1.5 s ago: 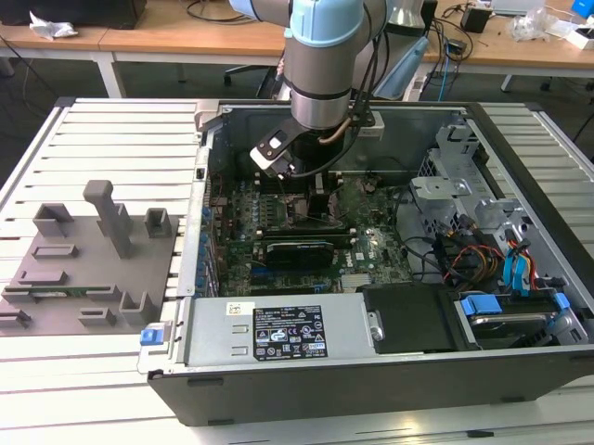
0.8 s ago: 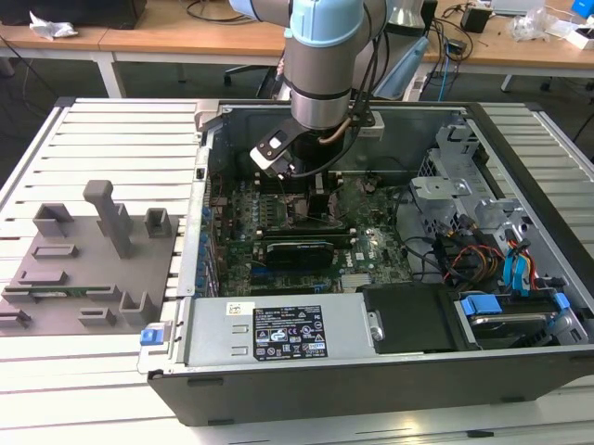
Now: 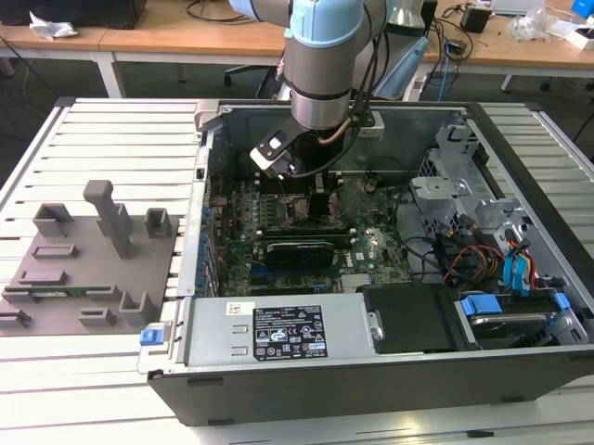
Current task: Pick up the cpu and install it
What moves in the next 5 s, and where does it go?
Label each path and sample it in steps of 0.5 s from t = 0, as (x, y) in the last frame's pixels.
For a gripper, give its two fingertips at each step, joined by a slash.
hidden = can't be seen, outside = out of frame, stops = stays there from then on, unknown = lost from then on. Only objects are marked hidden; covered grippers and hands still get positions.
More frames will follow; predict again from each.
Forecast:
gripper: (313, 222)/(311, 198) (312, 213)/(312, 206) (312, 211)/(312, 210) (312, 211)/(312, 210) (312, 210)/(312, 210) (312, 206)/(312, 206) (313, 199)/(313, 198) (314, 193)/(314, 193) stops

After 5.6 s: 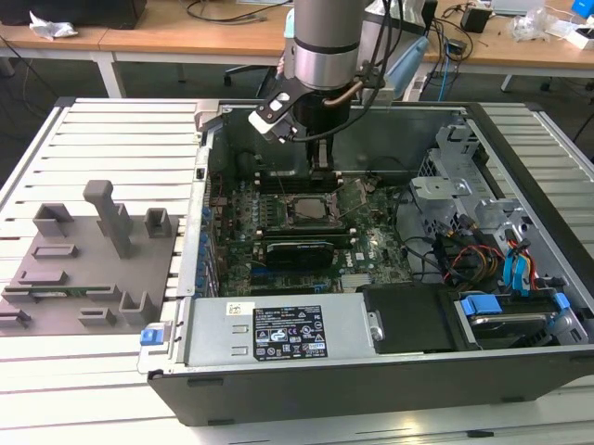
gripper: (315, 188)/(315, 188) (316, 182)/(316, 181) (316, 177)/(316, 176) (317, 176)/(317, 176) (326, 176)/(326, 175) (336, 176)/(336, 175) (345, 176)/(345, 175) (346, 176)/(346, 176) (356, 178)/(356, 178) (369, 181)/(368, 181) (374, 186)/(374, 186)

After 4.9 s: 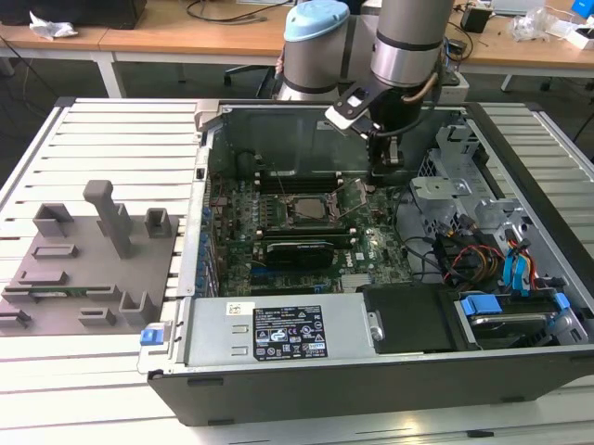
metal CPU socket load plate: (350, 197) (350, 197) (350, 197) (350, 197) (347, 196) (343, 195) (335, 198) (327, 201) (319, 204) (311, 207) (311, 207)
gripper: (373, 185)/(373, 185) (374, 191)/(374, 191) (373, 194)/(372, 193) (372, 194)/(372, 193) (366, 194)/(366, 194) (359, 194)/(359, 194) (351, 194)/(351, 194) (342, 194)/(342, 194) stops

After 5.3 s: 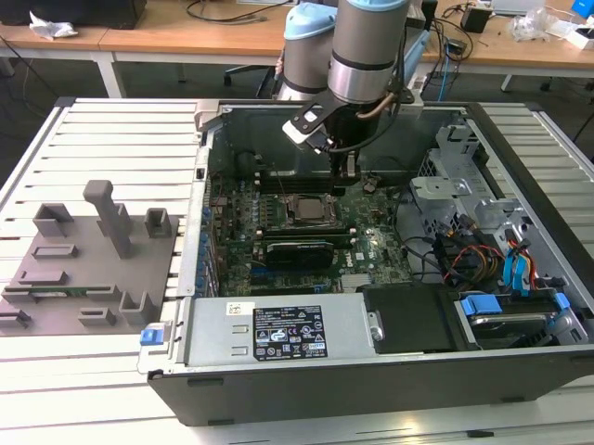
gripper: (334, 196)/(334, 195) (326, 198)/(326, 198) (320, 201)/(320, 200) stops

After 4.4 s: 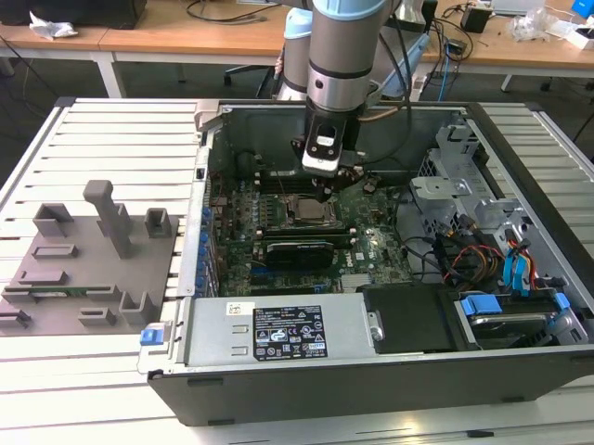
gripper: (322, 201)/(322, 201) (322, 201)/(322, 201) (323, 201)/(322, 201) (323, 201)/(322, 201) (323, 201)/(323, 201) (323, 201)/(323, 201) (323, 201)/(323, 201) (323, 203)/(322, 203) (320, 208)/(320, 208) (309, 209)/(309, 209) (299, 210)/(299, 210)

